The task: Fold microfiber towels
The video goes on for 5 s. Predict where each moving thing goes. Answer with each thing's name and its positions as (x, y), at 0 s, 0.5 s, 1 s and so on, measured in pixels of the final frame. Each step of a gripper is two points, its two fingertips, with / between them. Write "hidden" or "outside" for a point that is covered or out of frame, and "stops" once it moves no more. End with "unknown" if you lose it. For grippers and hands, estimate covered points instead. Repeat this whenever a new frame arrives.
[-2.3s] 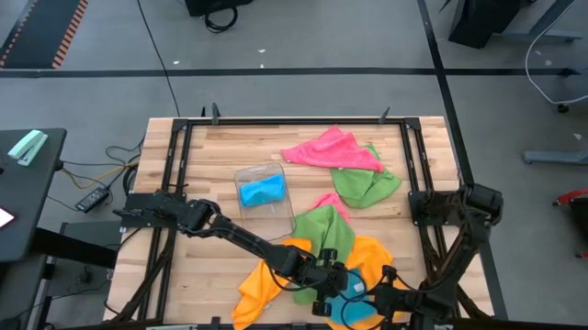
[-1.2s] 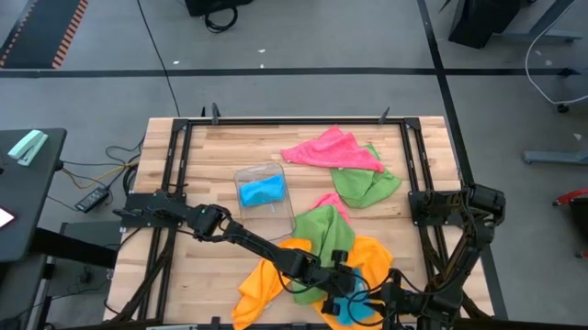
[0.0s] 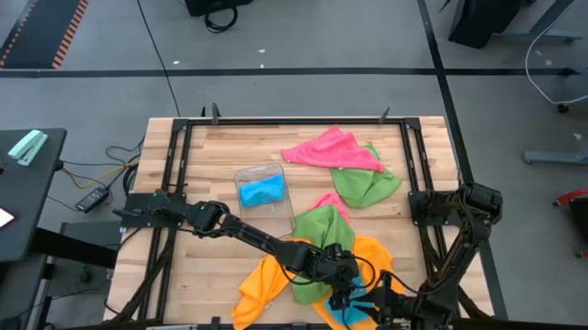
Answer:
robot's left gripper: (352, 273)/(354, 288) (352, 273)/(354, 287) (347, 273)/(348, 286) (321, 296)/(322, 309) (325, 296)/(329, 311) (331, 305)/(331, 307) (343, 314)/(343, 315) (348, 310)/(349, 310) (350, 308)/(351, 309) (352, 302)/(353, 304) (353, 301)/(354, 303)
robot's right gripper: (352, 305)/(353, 298) (351, 292)/(352, 285) (354, 292)/(355, 286) (354, 293)/(356, 287) (354, 293)/(355, 287) (354, 293)/(355, 287) (354, 293)/(355, 287) (364, 299)/(365, 293) (366, 293)/(367, 287) (355, 273)/(357, 268) (367, 287)/(368, 282)

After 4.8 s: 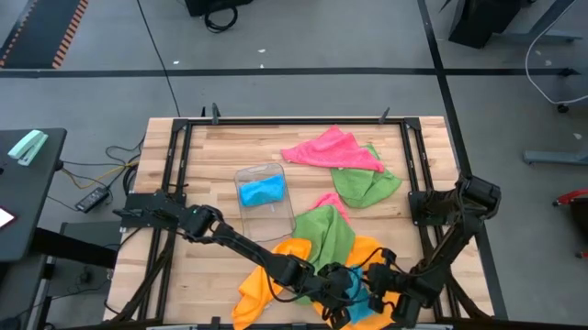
robot's left gripper: (353, 302)/(354, 303) (358, 303)/(359, 304) (359, 302)/(359, 303) (362, 305)/(362, 306) (367, 303)/(367, 305) (367, 301)/(368, 304) (366, 299)/(369, 311) (365, 304)/(366, 320) (351, 282)/(352, 293) stops
robot's right gripper: (360, 278)/(362, 273) (371, 294)/(372, 288) (357, 278)/(358, 273) (357, 280)/(358, 275) (360, 282)/(360, 277) (356, 279)/(357, 273) (360, 280)/(360, 274) (368, 278)/(369, 272) (377, 284)/(377, 278) (363, 297)/(366, 285) (361, 297)/(363, 286)

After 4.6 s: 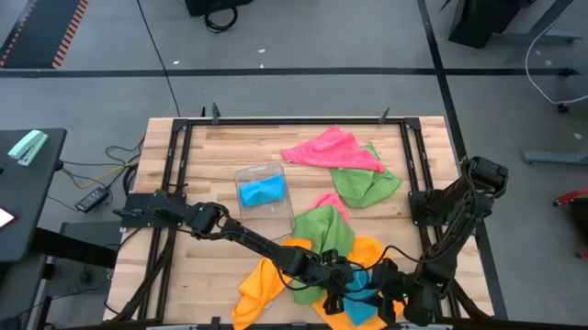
robot's left gripper: (348, 282)/(349, 293) (348, 283)/(349, 292) (348, 284)/(349, 292) (350, 288)/(352, 296) (352, 295)/(353, 302) (343, 299)/(344, 305) (335, 292)/(335, 299) (334, 292)/(335, 298) (332, 300)/(332, 306) (336, 302)/(336, 308) (336, 303)/(336, 309)
robot's right gripper: (362, 300)/(364, 287) (360, 299)/(363, 288) (371, 317)/(373, 307) (382, 316)/(383, 308) (379, 295)/(381, 290) (375, 284)/(376, 282) (355, 273)/(358, 267) (353, 274)/(355, 269) (372, 289)/(376, 283) stops

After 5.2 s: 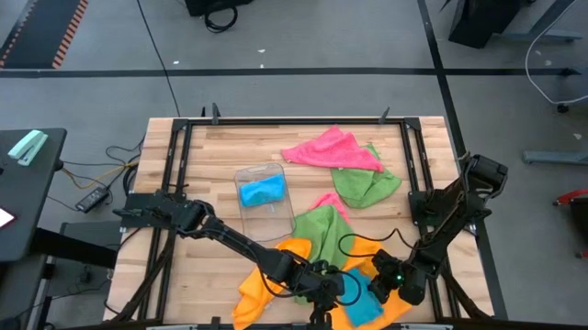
robot's left gripper: (336, 302)/(337, 308) (337, 301)/(337, 307) (336, 301)/(336, 306) (336, 301)/(336, 306) (335, 300)/(335, 305) (335, 300)/(335, 306) (334, 300)/(335, 306) (334, 301)/(334, 307) (335, 302)/(335, 307) (348, 299)/(349, 308) (348, 307)/(346, 319)
robot's right gripper: (366, 288)/(368, 285) (354, 284)/(355, 282) (358, 279)/(359, 277) (362, 290)/(364, 284) (361, 278)/(364, 271) (351, 277)/(355, 271) (351, 275)/(352, 273) (357, 282)/(357, 281) (372, 278)/(373, 276) (373, 273)/(374, 270) (376, 286)/(380, 277)

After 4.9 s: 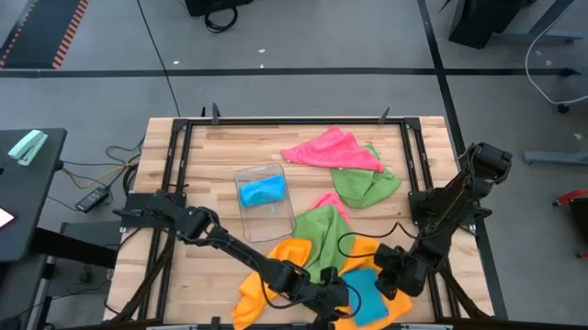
blue microfiber towel: (365, 297) (365, 297) (365, 297) (365, 297) (365, 297) (365, 297) (360, 297) (355, 298) (349, 287) (346, 281) (344, 280)
robot's left gripper: (348, 306)/(348, 316) (349, 299)/(341, 314) (355, 290)/(345, 302) (358, 295)/(347, 302) (360, 289)/(351, 297) (359, 293)/(354, 296) (358, 297)/(357, 298) (350, 294)/(349, 296) (336, 281)/(335, 283) (331, 271)/(330, 273) (332, 272)/(332, 274)
robot's right gripper: (375, 284)/(379, 276) (376, 286)/(382, 279) (369, 280)/(374, 275) (373, 281)/(378, 277) (371, 279)/(377, 275) (373, 274)/(379, 269) (374, 274)/(380, 269) (374, 274)/(380, 269) (364, 279)/(367, 269) (353, 285)/(356, 272) (341, 278)/(347, 258)

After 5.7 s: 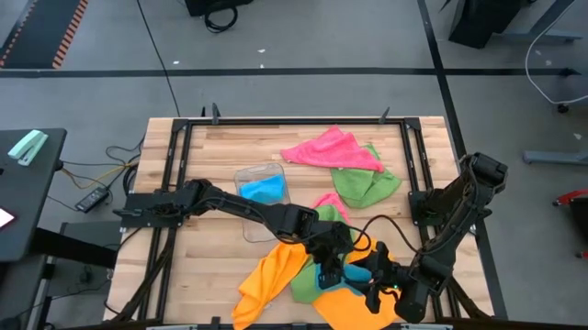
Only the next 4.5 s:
blue microfiber towel: (343, 278) (345, 280) (346, 283) (350, 285) (353, 287) (356, 288) (360, 287) stops
robot's left gripper: (342, 274)/(342, 276) (343, 274)/(344, 276) (339, 274)/(339, 281) (329, 274)/(329, 285) stops
robot's right gripper: (345, 281)/(350, 263) (352, 283)/(354, 274) (357, 288)/(358, 286) (355, 300)/(355, 299) (360, 295)/(360, 294) (367, 288)/(370, 285) (373, 284)/(380, 276) (382, 284)/(390, 277) (381, 299)/(390, 294) (372, 293)/(380, 288)

